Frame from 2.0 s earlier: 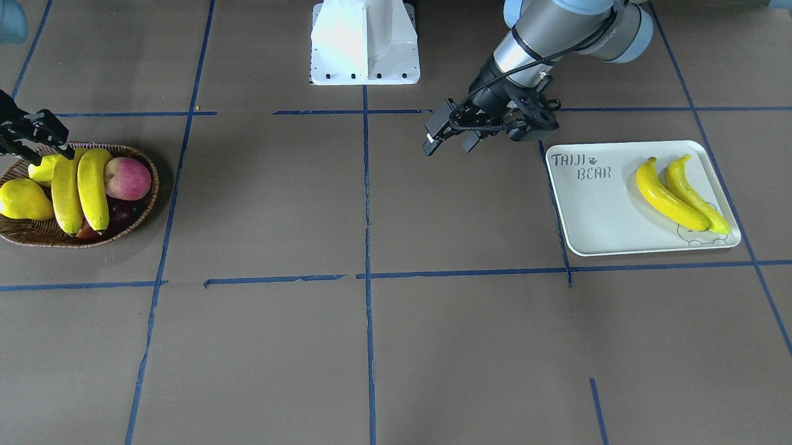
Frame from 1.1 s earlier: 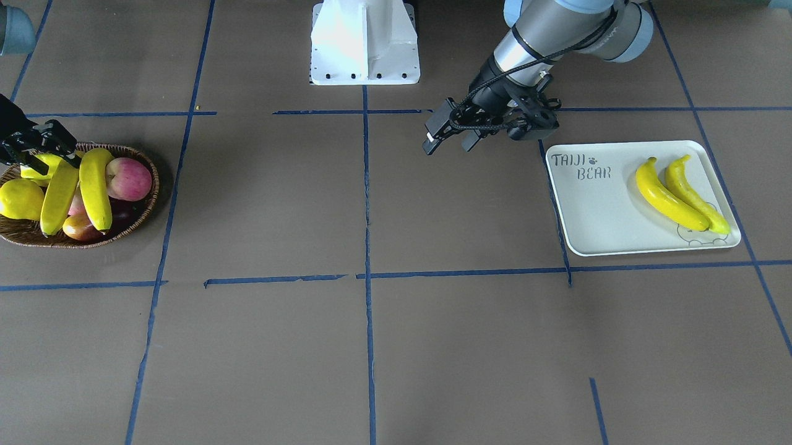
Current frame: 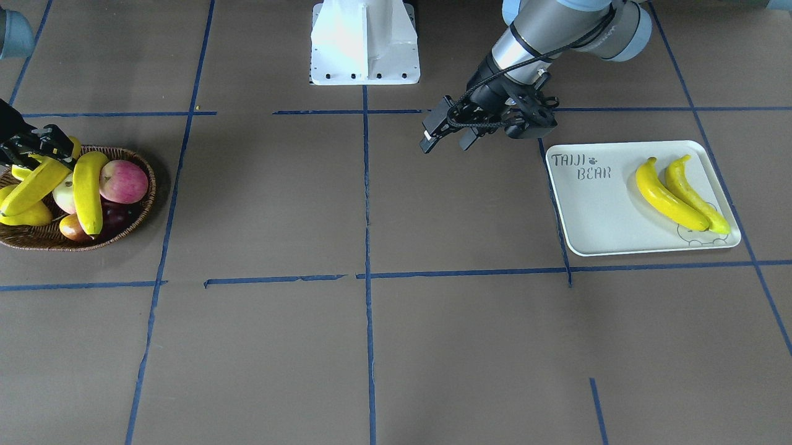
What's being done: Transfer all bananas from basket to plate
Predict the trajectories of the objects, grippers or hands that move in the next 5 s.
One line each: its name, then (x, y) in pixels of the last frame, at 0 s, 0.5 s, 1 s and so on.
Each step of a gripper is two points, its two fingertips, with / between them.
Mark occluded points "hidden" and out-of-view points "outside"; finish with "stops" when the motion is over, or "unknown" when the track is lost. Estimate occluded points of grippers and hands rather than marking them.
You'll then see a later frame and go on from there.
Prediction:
curved yellow banana: (40, 182) (62, 183) (85, 184) (107, 185) (222, 158) (321, 132) (339, 121) (357, 109) (359, 109) (360, 110) (406, 125)
robot's left gripper: (459, 148)/(423, 150) (458, 148)/(422, 149) (457, 147)/(421, 148) (454, 145)/(419, 144) (443, 138)/(407, 129) (421, 130)/(384, 114) (392, 127)/(355, 110) (376, 118)/(338, 100) (366, 117)/(338, 104) (361, 118)/(343, 109) (381, 134)/(364, 126)
robot's right gripper: (77, 168)/(48, 173) (66, 167)/(50, 170) (37, 149)/(21, 154) (128, 161)/(112, 169) (272, 143)/(258, 154) (343, 110)/(330, 122) (366, 91)/(354, 104) (371, 87)/(359, 100) (371, 87)/(359, 100) (373, 80)/(351, 104) (363, 62)/(329, 101)

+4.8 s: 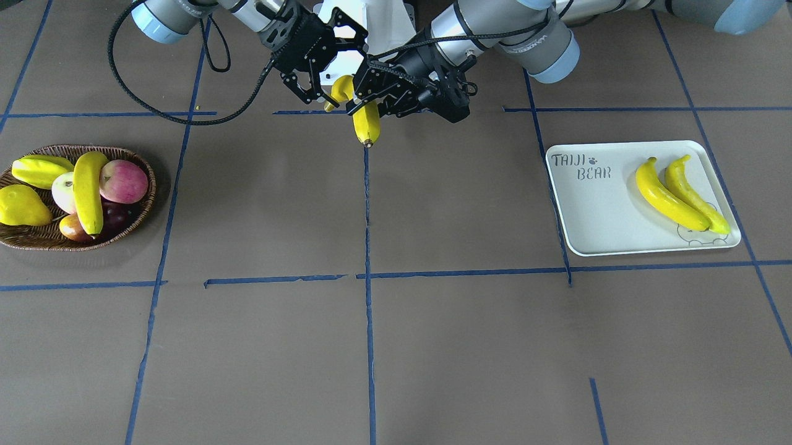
curved yellow banana: (360, 110) (459, 143) (538, 162) (603, 173) (649, 181) (654, 184) (644, 189) (635, 194) stops
robot's left gripper: (364, 121)/(347, 112) (443, 157)/(427, 152) (579, 173)/(567, 173) (645, 190)/(634, 192) (659, 191)/(649, 194) (667, 190)/(657, 193) (678, 183)/(658, 187) (674, 183)/(652, 184) stops
robot's right gripper: (373, 66)/(341, 103) (332, 73)/(295, 111) (250, 115)/(203, 142) (224, 135)/(175, 155) (219, 138)/(170, 158) (214, 140)/(166, 158) (198, 147)/(150, 162) (147, 159)/(99, 168) (107, 168)/(56, 171) (111, 174)/(61, 177) (104, 175)/(77, 177)

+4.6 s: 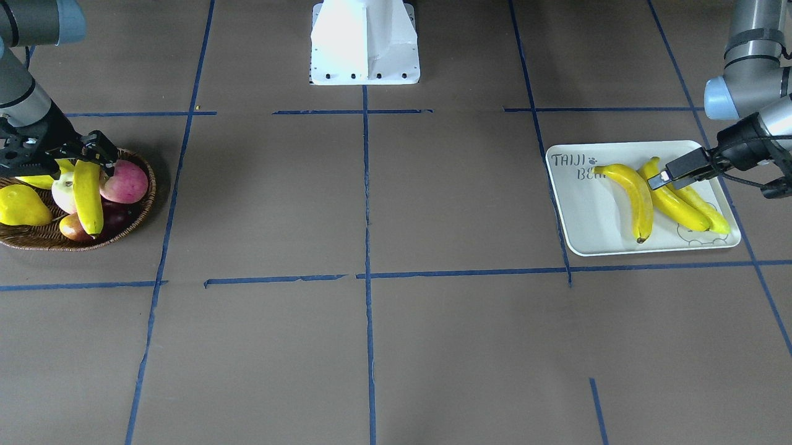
yellow banana: (88, 192) (94, 182) (100, 172) (106, 162) (237, 137) (350, 116) (360, 112) (370, 108) (371, 104) (374, 106) (397, 120)
robot's left gripper: (671, 187)/(649, 187) (670, 188)/(648, 187) (670, 188)/(648, 187) (659, 193)/(639, 194) (638, 193)/(620, 196) (534, 179)/(514, 182) (438, 143)/(409, 137) (386, 125)/(355, 115) (367, 120)/(343, 110) (362, 118)/(350, 113) (390, 147)/(378, 144)
robot's right gripper: (111, 173)/(62, 177) (101, 174)/(80, 176) (88, 159)/(68, 162) (144, 141)/(125, 148) (292, 124)/(274, 132) (364, 92)/(349, 102) (374, 87)/(359, 97) (379, 83)/(364, 93) (380, 82)/(364, 92) (386, 71)/(359, 91) (379, 57)/(340, 87)

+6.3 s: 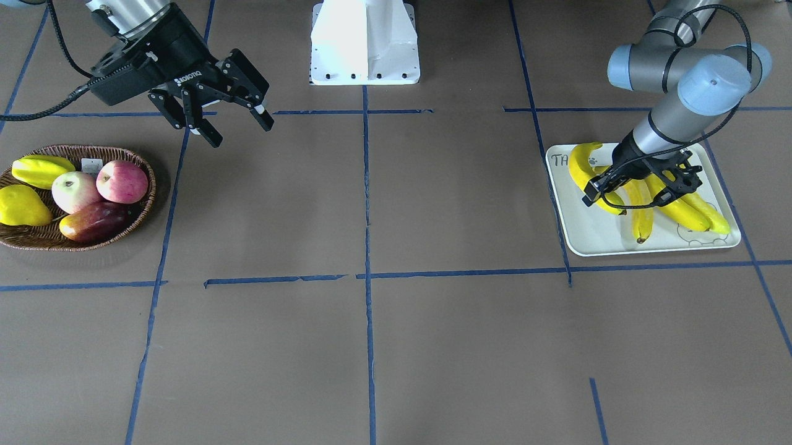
yellow banana: (592, 178) (593, 193) (594, 208) stops
robot's left gripper: (594, 199)/(584, 204) (610, 203)/(593, 212) (640, 193)/(607, 205) (750, 188)/(710, 190) outside outside outside/(790, 137) outside/(790, 137) outside/(791, 138) outside outside
robot's right gripper: (270, 128)/(222, 144) (256, 140)/(208, 153) (192, 172)/(138, 180) (71, 199)/(9, 210) outside outside outside outside outside stops

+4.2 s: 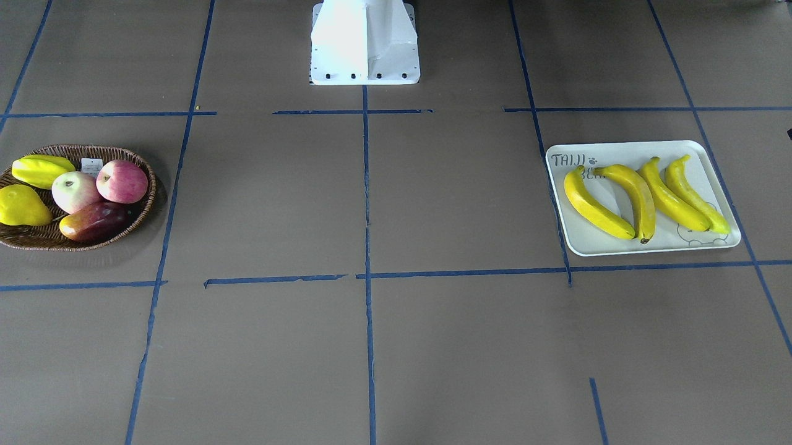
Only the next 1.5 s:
robot's left gripper: outside/(791, 138) outside outside outside

